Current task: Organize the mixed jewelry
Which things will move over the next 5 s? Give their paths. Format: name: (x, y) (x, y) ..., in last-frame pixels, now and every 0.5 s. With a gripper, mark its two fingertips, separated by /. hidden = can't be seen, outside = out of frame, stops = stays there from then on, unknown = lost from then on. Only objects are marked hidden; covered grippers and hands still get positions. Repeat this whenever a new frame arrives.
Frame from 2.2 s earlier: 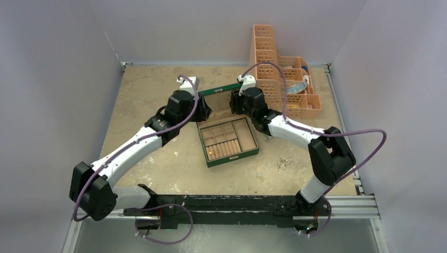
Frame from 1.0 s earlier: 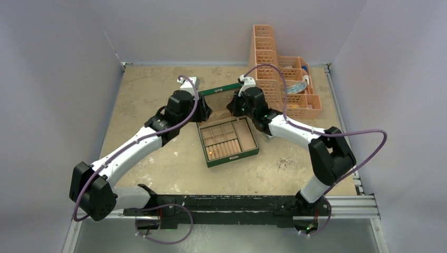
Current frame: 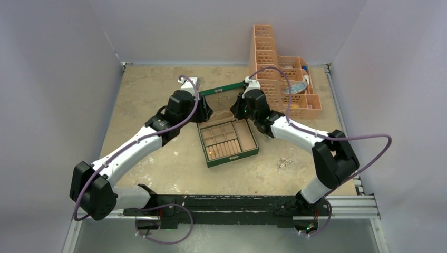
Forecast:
robot's left gripper: (207, 111)/(212, 111) (206, 112)/(212, 112) (207, 112)/(213, 112) (207, 112)/(213, 112) (207, 111)/(213, 111) (207, 111)/(213, 111) (211, 105)/(218, 107) (210, 106)/(218, 111) (211, 113)/(217, 118) (215, 118)/(215, 119) (218, 122)/(218, 123)
robot's right gripper: (232, 108)/(232, 108) (231, 103)/(231, 103) (232, 101)/(232, 101) (232, 94)/(232, 94) (234, 99)/(234, 99) (236, 96)/(236, 96) (236, 99)/(236, 99) (233, 100)/(233, 100) (233, 98)/(233, 98) (230, 100)/(230, 100) (224, 97)/(224, 97)

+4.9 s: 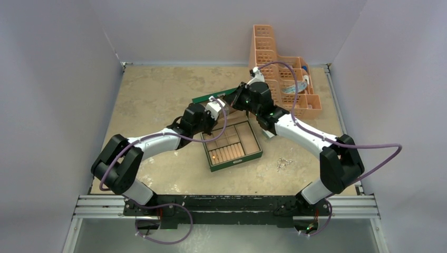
silver chain necklace: (229, 110) hidden hidden hidden hidden hidden hidden hidden hidden hidden (230, 120)
robot's right gripper: (225, 97)/(225, 97) (222, 106)/(222, 106) (221, 107)/(221, 107) (220, 108)/(226, 110) (224, 112)/(232, 115) (222, 119)/(229, 121) (223, 117)/(223, 117) (224, 115)/(224, 115) (226, 110)/(229, 111) (231, 108)/(236, 111) (234, 116)/(239, 120)

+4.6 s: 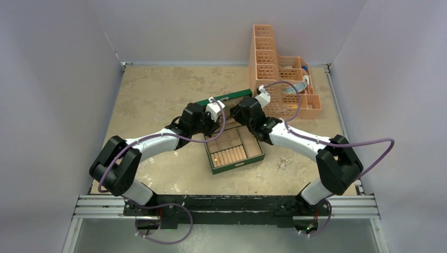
green jewelry box: (230, 131) (230, 131) (231, 133) (229, 137) (228, 137) (228, 136) (225, 136) (218, 135) (211, 135) stops
robot's left gripper: (220, 126)/(220, 126) (220, 126)/(220, 126) (222, 123)/(225, 124) (224, 121)/(228, 122) (224, 120)/(228, 122) (205, 128)/(213, 128) (194, 152)/(203, 150) (193, 148)/(202, 145) (187, 144)/(196, 141) (189, 142)/(198, 139) (190, 140)/(199, 138)
robot's right gripper: (232, 109)/(237, 112) (234, 117)/(238, 121) (236, 123)/(237, 123) (236, 126)/(238, 127) (237, 115)/(240, 116) (243, 122)/(254, 127) (248, 142)/(254, 144) (242, 140)/(244, 140) (235, 140)/(238, 140) (274, 145)/(277, 149) (281, 156)/(284, 159)

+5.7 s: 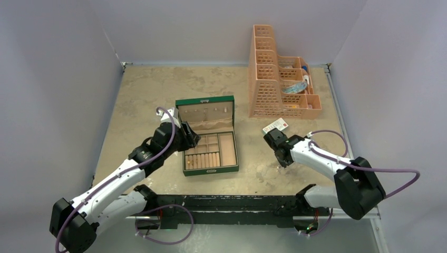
robot's left gripper: (190, 139)/(199, 137) (190, 139)/(199, 137) (190, 139)/(199, 137) (190, 139)/(199, 137) (190, 139)/(199, 137) (190, 139)/(199, 137) (205, 137)/(213, 138) (213, 137)/(220, 138) stops
robot's right gripper: (283, 156)/(285, 160) (281, 151)/(282, 153) (285, 155)/(287, 158) (282, 156)/(283, 158) (279, 153)/(281, 156) (280, 154)/(280, 154) (279, 149)/(279, 149) (276, 139)/(276, 139) (278, 148)/(282, 153) (280, 153)/(283, 159) (282, 151)/(283, 155)

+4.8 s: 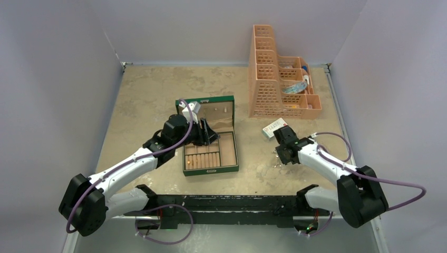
silver chain necklace: (280, 161) (279, 159) (279, 159) (280, 159) (280, 159) (280, 159) (280, 159) (280, 159) (280, 159) (277, 154) (270, 143)
robot's right gripper: (280, 152)/(283, 157) (283, 148)/(285, 151) (284, 149)/(287, 153) (282, 148)/(284, 151) (283, 146)/(283, 146) (280, 141)/(284, 146) (274, 145)/(282, 150) (275, 150)/(281, 153) (277, 150)/(277, 150) (276, 143)/(276, 143) (272, 136)/(272, 136)

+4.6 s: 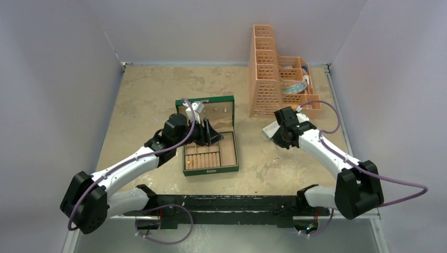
silver chain necklace: (277, 153) (269, 141) (255, 123) (239, 115) (232, 112) (232, 109) (231, 108) (232, 107) (232, 106) (232, 106) (228, 108)
robot's left gripper: (216, 135)/(223, 137) (221, 132)/(227, 132) (225, 125)/(230, 126) (226, 116)/(232, 119) (227, 108)/(231, 112) (227, 105)/(230, 108) (223, 101)/(229, 107) (229, 105)/(232, 108) (229, 102)/(231, 103) (230, 101)/(235, 105) (233, 100)/(233, 101)
robot's right gripper: (276, 142)/(276, 142) (271, 133)/(271, 133) (258, 110)/(258, 110) (239, 105)/(239, 105) (233, 100)/(233, 100) (233, 100)/(233, 100) stops

